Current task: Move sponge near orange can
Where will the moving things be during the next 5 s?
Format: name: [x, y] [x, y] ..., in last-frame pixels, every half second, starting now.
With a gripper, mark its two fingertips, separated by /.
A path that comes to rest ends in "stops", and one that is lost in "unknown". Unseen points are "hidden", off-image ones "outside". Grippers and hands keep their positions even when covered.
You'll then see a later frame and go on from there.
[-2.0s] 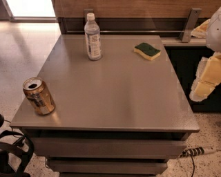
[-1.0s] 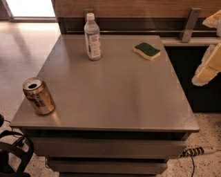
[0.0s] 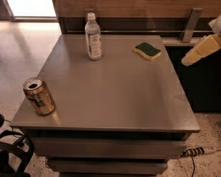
green and yellow sponge: [147, 52] [147, 52] [147, 52] [147, 52] [147, 52] [147, 52] [147, 52] [146, 52] [144, 53] stops
robot gripper with yellow fingers: [184, 63]/[209, 24] [182, 63]/[207, 25] [170, 59]/[192, 28] [153, 59]/[175, 33] [143, 59]/[166, 37] [138, 60]/[159, 40] [136, 61]/[155, 42] [136, 59]/[150, 44] [137, 57]/[146, 46] stops

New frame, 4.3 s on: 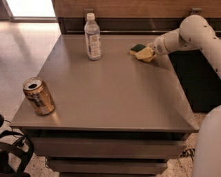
green and yellow sponge: [143, 53] [143, 53] [143, 53] [143, 53] [142, 52] [142, 50] [137, 53] [127, 60] [116, 69] [114, 69] [111, 73]
robot gripper with yellow fingers: [136, 56]/[145, 47] [136, 56]/[145, 47] [136, 56]/[145, 47] [136, 56]/[145, 46] [136, 56]/[145, 45] [137, 54]/[145, 42] [132, 58]/[140, 44] [123, 65]/[129, 51] [112, 75]/[116, 60] [109, 75]/[114, 60] [106, 80]/[109, 64]

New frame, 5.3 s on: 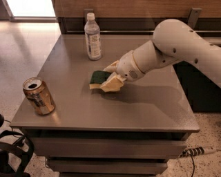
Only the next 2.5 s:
green and yellow sponge: [106, 81] [100, 88] [93, 92] [89, 94] stops
robot gripper with yellow fingers: [101, 88]/[104, 71] [95, 96]/[95, 78] [88, 101]/[87, 82] [84, 104]/[83, 84] [85, 104]/[83, 84] [84, 105]/[83, 84]

